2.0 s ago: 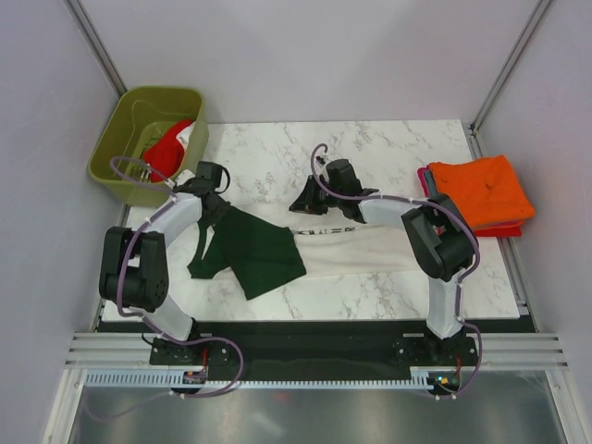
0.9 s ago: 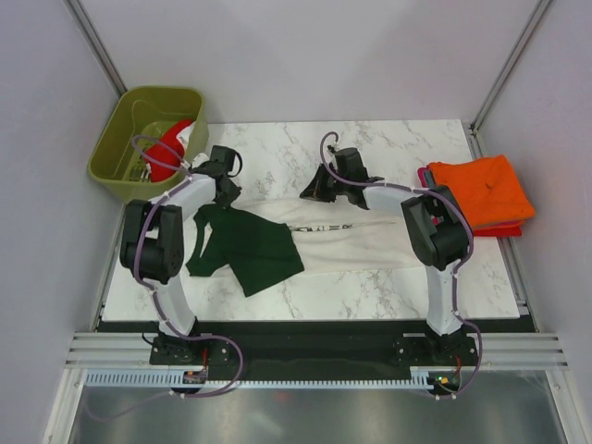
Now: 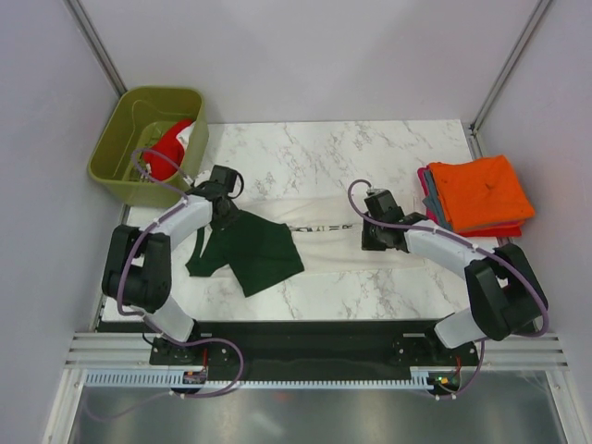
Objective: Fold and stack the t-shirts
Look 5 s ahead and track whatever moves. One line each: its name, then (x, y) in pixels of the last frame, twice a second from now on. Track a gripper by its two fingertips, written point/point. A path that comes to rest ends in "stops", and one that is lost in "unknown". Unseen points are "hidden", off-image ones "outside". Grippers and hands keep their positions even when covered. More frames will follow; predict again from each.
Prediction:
white and green t-shirt: (303, 239) (310, 228) (303, 230) (300, 227) (299, 227) (299, 228) (306, 223) (321, 213) stops
robot's left gripper: (232, 222)/(232, 222) (248, 204)/(248, 204) (278, 167)/(278, 167) (292, 159)/(292, 159) (270, 162)/(281, 157) (264, 146)/(275, 142) (262, 156)/(273, 152) (262, 156)/(273, 152) (262, 164)/(274, 159) (262, 154)/(274, 149) (263, 156)/(272, 152)
robot's right gripper: (363, 246)/(363, 246) (360, 255)/(360, 255) (293, 278)/(293, 278) (299, 199)/(311, 200) (323, 165)/(333, 170) (312, 166)/(318, 171) (312, 171)/(312, 171) (356, 167)/(356, 167) (351, 160)/(357, 166) (349, 160)/(354, 163) (344, 165)/(349, 166)

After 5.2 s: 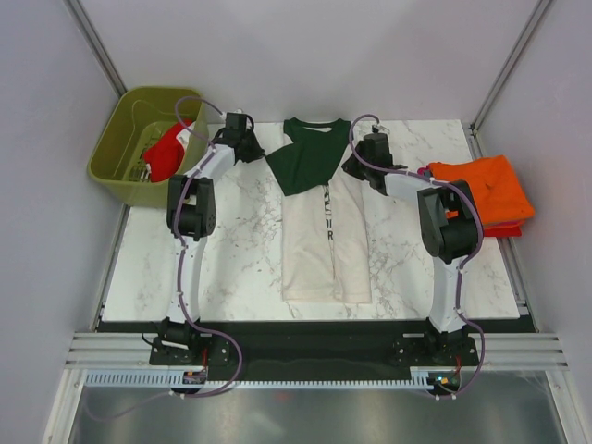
robot's left gripper: (262, 157)/(265, 155) (264, 157)/(269, 154) (267, 157)/(267, 157) (263, 157)/(263, 157) (270, 153)/(270, 153) (285, 151)/(285, 151) (299, 150)/(299, 150) (309, 152)/(309, 152) (319, 147)/(319, 147) (315, 142)/(323, 130) (294, 141)/(306, 131)
robot's right gripper: (345, 166)/(349, 168) (348, 166)/(351, 168) (346, 166)/(350, 168) (336, 164)/(340, 166) (325, 162)/(329, 164) (324, 165)/(327, 166) (327, 164)/(331, 165) (333, 167)/(337, 169) (335, 168)/(338, 170) (334, 166)/(340, 170) (327, 165)/(332, 168)

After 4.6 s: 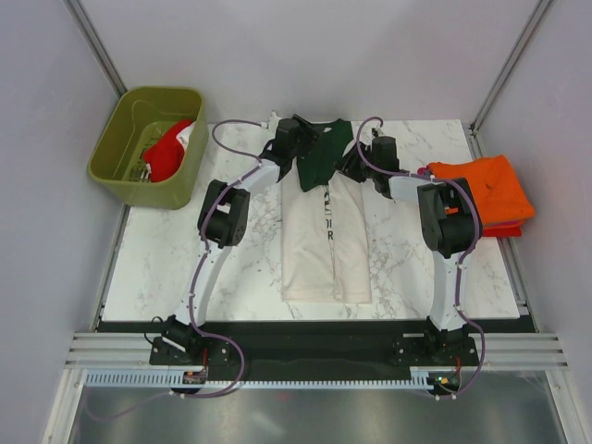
white and green t-shirt: (324, 212) (324, 212) (324, 212) (324, 212) (324, 212) (324, 212) (324, 212) (324, 212) (324, 212) (324, 210) (323, 197)
robot's left gripper: (315, 143)/(324, 130) (292, 138)/(303, 128) (294, 140)/(303, 132) (298, 147)/(304, 140) (292, 146)/(299, 139) (280, 141)/(291, 134) (277, 246)/(293, 243) (275, 289)/(289, 286) (279, 296)/(289, 294) (288, 288)/(288, 288) (286, 259)/(286, 259)
robot's right gripper: (334, 166)/(340, 170) (323, 163)/(328, 167) (309, 175)/(310, 175) (306, 189)/(306, 189) (305, 184)/(309, 186) (319, 190)/(322, 192) (359, 245)/(370, 246) (366, 295)/(376, 296) (364, 297)/(368, 298) (361, 295)/(361, 295) (356, 252)/(356, 252)

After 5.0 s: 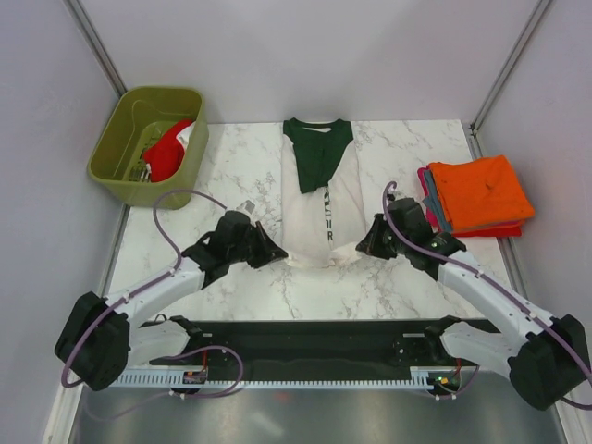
white and green t-shirt: (323, 194) (323, 186) (323, 179) (323, 176) (323, 175) (323, 175) (323, 175) (323, 175) (323, 175) (321, 178) (319, 203)
robot's left gripper: (286, 255)/(286, 255) (284, 207)/(284, 207) (288, 185)/(288, 185) (289, 169)/(289, 169) (280, 176)/(290, 165) (277, 216)/(289, 208) (279, 224)/(289, 217) (280, 225)/(289, 218) (284, 225)/(289, 222) (285, 225)/(285, 225) (276, 244)/(276, 244)
robot's right gripper: (358, 248)/(358, 248) (363, 204)/(363, 204) (366, 185)/(366, 185) (362, 170)/(362, 170) (351, 159)/(365, 169) (360, 208)/(369, 214) (361, 218)/(365, 221) (362, 221)/(369, 225) (361, 223)/(364, 225) (363, 224)/(363, 224) (372, 235)/(372, 235)

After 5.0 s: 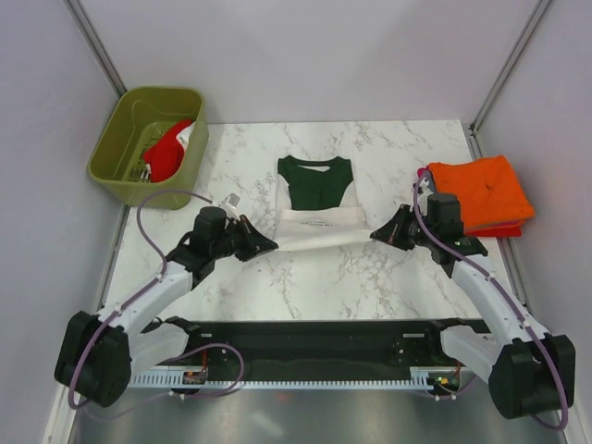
white and green t-shirt: (319, 205) (317, 206) (314, 200) (311, 191) (309, 182) stops
robot's left gripper: (276, 245)/(276, 245) (270, 229)/(270, 229) (268, 193)/(268, 193) (271, 167)/(271, 167) (270, 162)/(279, 150) (262, 166)/(273, 155) (275, 167)/(279, 163) (267, 170)/(277, 163) (283, 170)/(291, 165) (288, 194)/(294, 190) (273, 192)/(286, 183)
robot's right gripper: (372, 235)/(372, 235) (370, 213)/(370, 213) (364, 181)/(364, 181) (356, 162)/(356, 162) (347, 151)/(359, 161) (346, 156)/(357, 165) (347, 167)/(348, 167) (347, 159)/(355, 164) (327, 167)/(328, 167) (324, 194)/(324, 194) (337, 175)/(345, 183)

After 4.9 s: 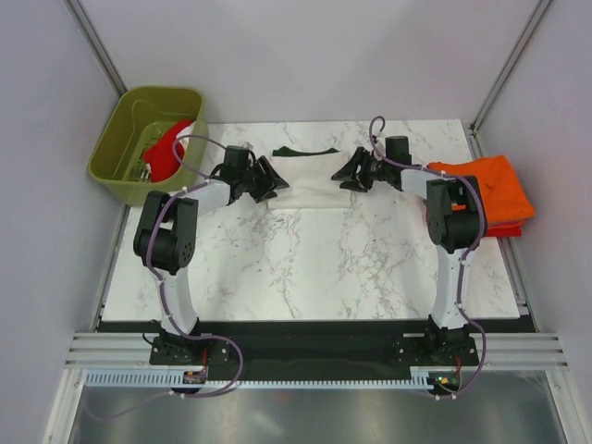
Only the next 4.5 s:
white and green t-shirt: (309, 179) (309, 179) (309, 179) (310, 179) (313, 180) (348, 172) (421, 174) (487, 195) (494, 192) (491, 187)
robot's left gripper: (276, 194)/(287, 185) (264, 166)/(283, 155) (267, 171)/(281, 163) (279, 165)/(281, 164) (278, 166)/(279, 165) (297, 151)/(298, 151) (387, 157)/(388, 157) (454, 197)/(455, 198) (463, 172)/(465, 172) (446, 165)/(447, 165)
robot's right gripper: (334, 179)/(341, 186) (343, 152)/(356, 161) (340, 159)/(351, 166) (336, 162)/(337, 163) (339, 163)/(339, 163) (369, 142)/(369, 142) (468, 133)/(468, 133) (534, 170)/(534, 170) (533, 158)/(533, 158) (528, 151)/(528, 151)

